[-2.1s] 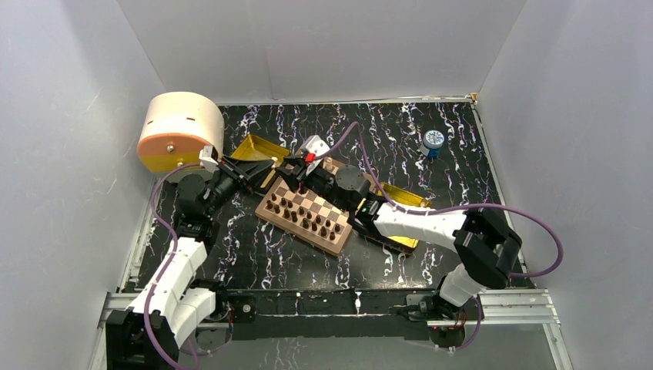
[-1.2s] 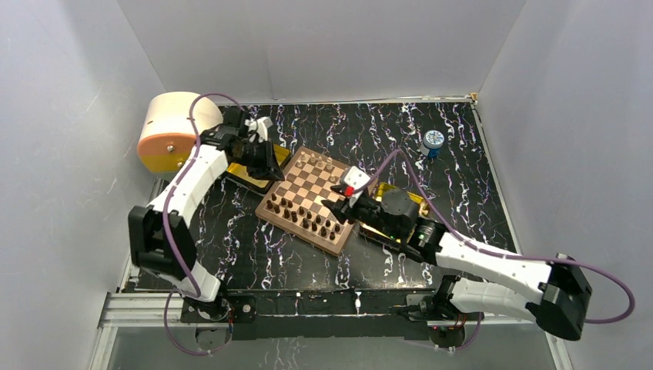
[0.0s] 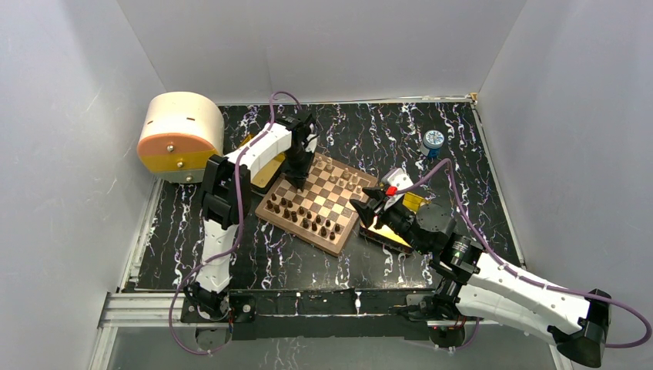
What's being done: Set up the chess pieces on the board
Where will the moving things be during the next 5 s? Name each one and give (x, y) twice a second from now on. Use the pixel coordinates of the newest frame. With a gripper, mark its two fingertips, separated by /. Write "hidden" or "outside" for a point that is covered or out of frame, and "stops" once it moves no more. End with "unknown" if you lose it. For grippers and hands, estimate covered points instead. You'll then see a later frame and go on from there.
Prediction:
light wooden chess pawn: (300, 185) (300, 183) hidden hidden hidden (309, 160) (308, 164) stops
robot's left gripper: (298, 190)/(302, 190) (297, 186)/(305, 187) (297, 188)/(303, 189) (299, 189)/(303, 190) (299, 189)/(302, 189) (306, 163)/(310, 163) stops

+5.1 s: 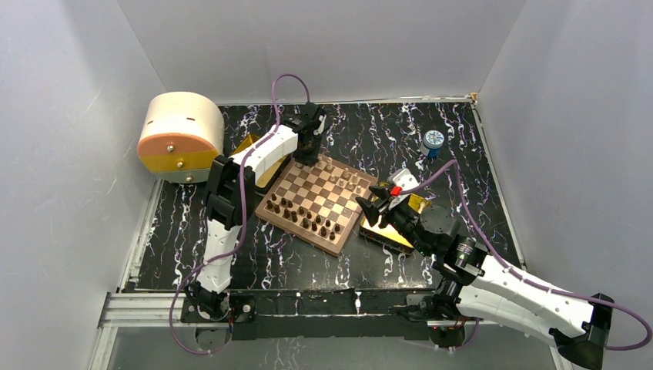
robot's left gripper: (307, 165)/(311, 165) (306, 164)/(310, 165) (305, 165)/(310, 166) (307, 153)/(319, 155) (271, 135)/(300, 135) (252, 186)/(281, 190) (249, 194)/(277, 199) stops
robot's right gripper: (357, 196)/(369, 186) (358, 196)/(370, 186) (358, 196)/(371, 186) (358, 200)/(370, 192) (355, 206)/(369, 202) (392, 195)/(405, 197) (409, 201)/(423, 206) (413, 203)/(425, 209) (414, 204)/(425, 209) (418, 209)/(422, 211) (420, 204)/(423, 205)

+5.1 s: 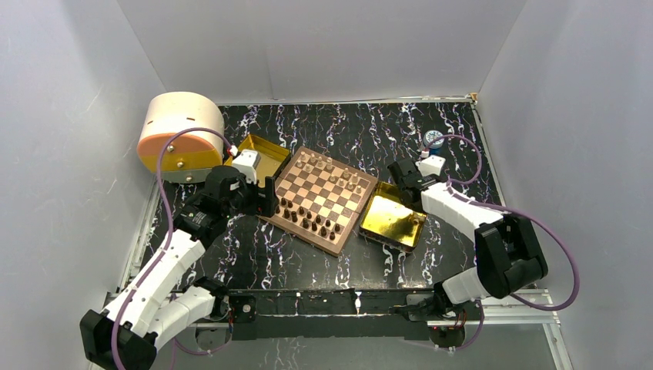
light wooden chess pawn: (418, 216) (419, 214) (418, 218) (418, 218) (418, 219) (416, 216) (411, 212) (406, 209) (380, 201) (333, 221) (315, 225)
robot's left gripper: (251, 194)/(278, 199) (253, 195)/(278, 200) (253, 195)/(278, 201) (253, 195)/(278, 201) (253, 196)/(278, 201) (254, 196)/(278, 202) (254, 197)/(279, 202) (254, 197)/(279, 202) (280, 189)/(297, 201) (305, 199)/(309, 221) (309, 205)/(309, 227)
robot's right gripper: (419, 204)/(423, 205) (421, 202)/(425, 203) (420, 208)/(424, 210) (421, 213)/(425, 214) (418, 215)/(422, 216) (410, 212)/(414, 213) (405, 208)/(409, 208) (402, 205)/(406, 204) (373, 201)/(376, 201) (330, 218)/(332, 218) (317, 222)/(319, 222)

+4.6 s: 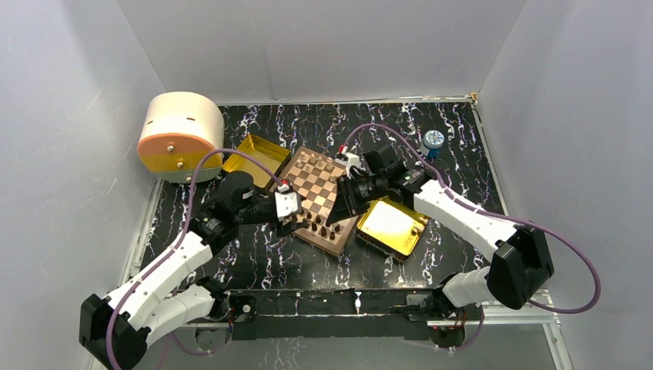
light wooden chess pawn: (326, 224) (314, 226) (311, 222) (313, 209) (320, 193) (325, 188) (328, 185) (333, 182) (334, 180) (335, 179) (335, 175)
robot's left gripper: (306, 200)/(309, 223) (310, 207)/(310, 228) (310, 215)/(309, 228) (311, 207)/(313, 213) (322, 192)/(325, 196) (326, 188)/(329, 192) (326, 188)/(330, 192) (306, 188)/(329, 199) (262, 173)/(285, 171) (243, 184)/(270, 184) (235, 190)/(264, 190)
robot's right gripper: (328, 220)/(330, 219) (315, 223)/(317, 222) (308, 224)/(310, 224) (312, 210)/(318, 208) (327, 193)/(333, 191) (327, 180)/(333, 178) (327, 180)/(330, 179) (346, 173)/(350, 172) (349, 169)/(353, 167) (338, 163)/(342, 162) (334, 160)/(337, 159)

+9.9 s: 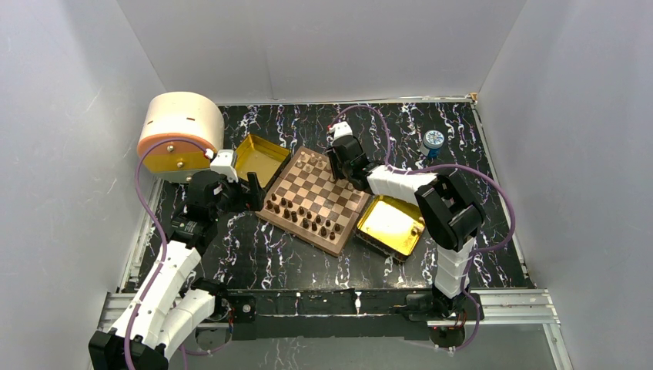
robot's right gripper: (335, 166)/(342, 164) (334, 165)/(342, 163) (337, 164)/(345, 162) (341, 167)/(348, 164) (341, 168)/(347, 165) (343, 169)/(346, 168) (345, 168)/(348, 167) (346, 169)/(349, 168) (346, 170)/(349, 169) stops

